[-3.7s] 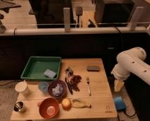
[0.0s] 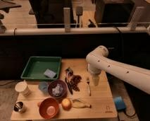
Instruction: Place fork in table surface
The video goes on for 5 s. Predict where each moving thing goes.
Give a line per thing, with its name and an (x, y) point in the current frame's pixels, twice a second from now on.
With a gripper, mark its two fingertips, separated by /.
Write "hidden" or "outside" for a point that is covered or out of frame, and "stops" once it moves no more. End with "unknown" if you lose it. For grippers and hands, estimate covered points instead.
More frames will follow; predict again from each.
robot's right gripper: (93, 83)/(86, 69) (91, 82)/(84, 69) (91, 81)/(83, 68) (91, 81)/(82, 69) (91, 81)/(81, 69) (91, 82)/(80, 71) (91, 83)/(80, 73) (91, 83)/(79, 74) (91, 84)/(79, 76) (92, 85)/(79, 77) (92, 86)/(79, 78)

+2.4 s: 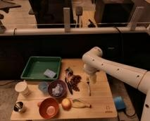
robot's right gripper: (91, 81)/(80, 71) (91, 83)/(80, 73) (91, 83)/(79, 74) (91, 84)/(79, 76) (92, 84)/(79, 77) (92, 85)/(79, 78) (92, 87)/(79, 80) (92, 88)/(80, 81) (89, 88)/(83, 84) (87, 85)/(86, 85) (88, 82)/(87, 82)

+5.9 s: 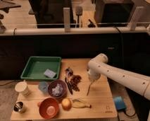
silver fork: (90, 86) (90, 86) (90, 86) (90, 86) (90, 86) (90, 86) (90, 85) (90, 86) (90, 86) (91, 85) (92, 83)
robot's right gripper: (90, 81)/(88, 80) (90, 80)/(88, 79) (92, 82)/(85, 79) (94, 85)/(80, 79) (94, 87)/(80, 82) (90, 88)/(83, 85) (90, 87)/(84, 84) (90, 87)/(84, 85) (90, 87)/(85, 85) (90, 86)/(86, 85) (91, 84)/(87, 82)

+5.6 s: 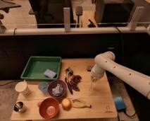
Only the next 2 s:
silver fork: (93, 81) (93, 80) (93, 79) (93, 80) (92, 84)
robot's right gripper: (93, 81)/(87, 78) (94, 78)/(88, 76) (94, 78)/(88, 76) (92, 79)/(87, 77) (91, 84)/(86, 82)

